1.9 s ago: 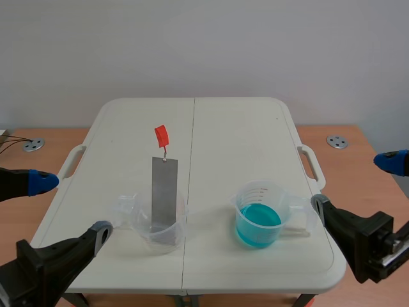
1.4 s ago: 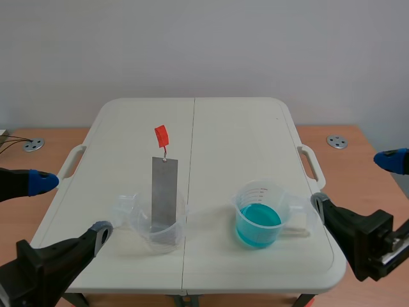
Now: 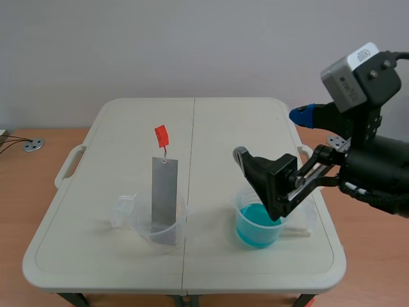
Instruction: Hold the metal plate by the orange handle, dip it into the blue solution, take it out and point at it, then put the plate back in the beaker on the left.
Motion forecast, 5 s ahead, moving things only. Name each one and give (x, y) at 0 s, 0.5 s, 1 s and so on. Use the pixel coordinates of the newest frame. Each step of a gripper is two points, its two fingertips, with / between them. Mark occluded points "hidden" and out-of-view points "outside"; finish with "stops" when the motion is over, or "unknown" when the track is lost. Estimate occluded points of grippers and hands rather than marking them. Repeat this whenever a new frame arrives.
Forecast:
metal plate with orange handle: (164, 192) (164, 192) (164, 192) (164, 192) (164, 192) (164, 192) (164, 192) (159, 193) (153, 193) (147, 189) (141, 177)
robot's right gripper: (246, 150)/(298, 118) (218, 143)/(267, 120) (186, 133)/(233, 114) (161, 138)/(205, 122) (134, 144)/(178, 132) (121, 147)/(166, 137) (119, 152)/(158, 143) (130, 148)/(150, 143) (139, 140)/(140, 140) (125, 145)/(125, 145) (114, 129)/(114, 129)

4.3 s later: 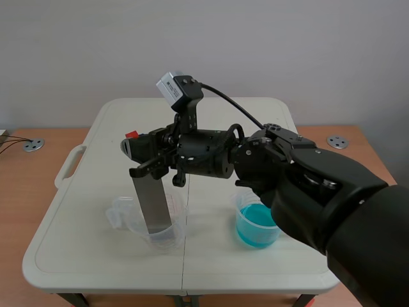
metal plate with orange handle: (150, 193) (143, 182) (138, 174) (142, 163) (155, 137) (210, 123) (252, 115) (278, 115) (284, 113) (284, 115) (283, 118)
robot's left gripper: outside outside outside outside outside outside (14, 228)/(14, 228) (81, 170)/(81, 170) (151, 163)/(151, 163) (188, 170)/(188, 170) (199, 159)/(199, 159)
robot's right gripper: (129, 144)/(129, 144) (118, 138)/(118, 138) (120, 123)/(120, 123) (113, 117)/(114, 116) (134, 67)/(135, 67) (189, 35)/(189, 35) (258, 39)/(259, 38) (284, 40)/(284, 40) stops

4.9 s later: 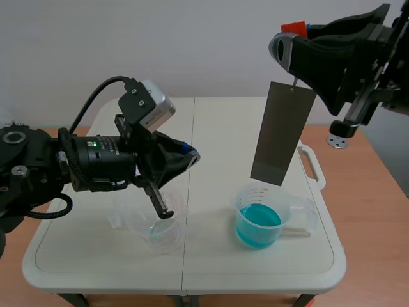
metal plate with orange handle: (282, 118) (283, 117) (284, 118) (284, 119) (284, 121) (286, 131) (279, 151) (273, 169) (267, 185) (263, 193) (263, 193)
robot's left gripper: (195, 158)/(195, 158) (208, 168)/(208, 168) (199, 163)/(199, 163) (89, 168)/(89, 168) outside outside outside outside outside stops
robot's right gripper: (283, 42)/(284, 42) (283, 43)/(284, 42) (283, 43)/(284, 43) (283, 47)/(283, 46) (283, 48)/(283, 47) (284, 57)/(284, 57) (279, 91)/(280, 91) (265, 116)/(266, 116) (257, 139)/(257, 139) (257, 150)/(258, 150) (257, 150)/(258, 150)

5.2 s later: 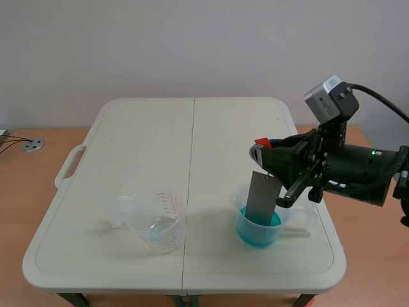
metal plate with orange handle: (263, 193) (263, 193) (263, 193) (263, 193) (263, 190) (262, 171) (262, 153) (266, 139) (270, 127) (273, 122) (279, 117)
robot's left gripper: outside outside outside outside outside outside outside outside outside outside (98, 168)/(98, 168)
robot's right gripper: (257, 150)/(258, 150) (258, 150)/(258, 150) (258, 150)/(258, 150) (258, 150)/(258, 150) (258, 150)/(258, 150) (254, 126)/(254, 125) (256, 100)/(257, 100) (267, 81)/(268, 80) (265, 56)/(265, 56) (275, 47)/(275, 47) (275, 48)/(275, 47)

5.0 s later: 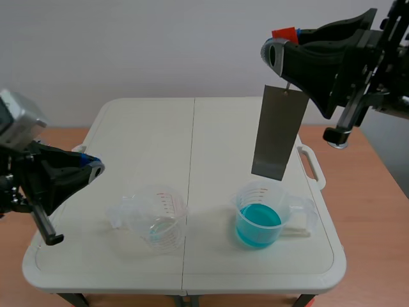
metal plate with orange handle: (279, 117) (277, 120) (276, 122) (277, 122) (277, 122) (277, 122) (277, 122) (273, 121) (255, 117) (233, 116) (194, 121)
robot's left gripper: (98, 168)/(98, 168) (189, 175)/(189, 175) (218, 188)/(218, 188) (216, 185)/(216, 185) (213, 184)/(213, 184) (184, 183)/(184, 183) (40, 193)/(40, 193) outside outside outside outside
robot's right gripper: (275, 48)/(275, 47) (275, 49)/(275, 48) (275, 49)/(275, 49) (275, 51)/(275, 50) (275, 51)/(275, 50) (275, 51)/(275, 50) (274, 51)/(275, 51) (275, 51)/(275, 50) (262, 40)/(263, 40) (217, 38)/(218, 38) (167, 46)/(167, 46)

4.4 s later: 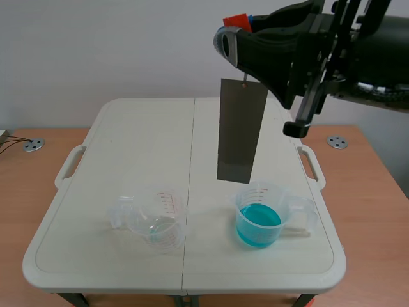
metal plate with orange handle: (240, 114) (201, 120) (163, 125) (127, 131) (115, 135) (116, 139) (124, 152) (128, 160) (133, 171) (138, 186) (142, 201)
robot's right gripper: (228, 37)/(228, 37) (179, 47)/(179, 46) (122, 40)/(122, 39) (85, 60)/(85, 60) (74, 62)/(75, 62) (78, 78)/(78, 78) (87, 89)/(87, 89) (92, 105)/(93, 104) (100, 121)/(101, 120) (117, 145)/(118, 145) (113, 166)/(113, 165)

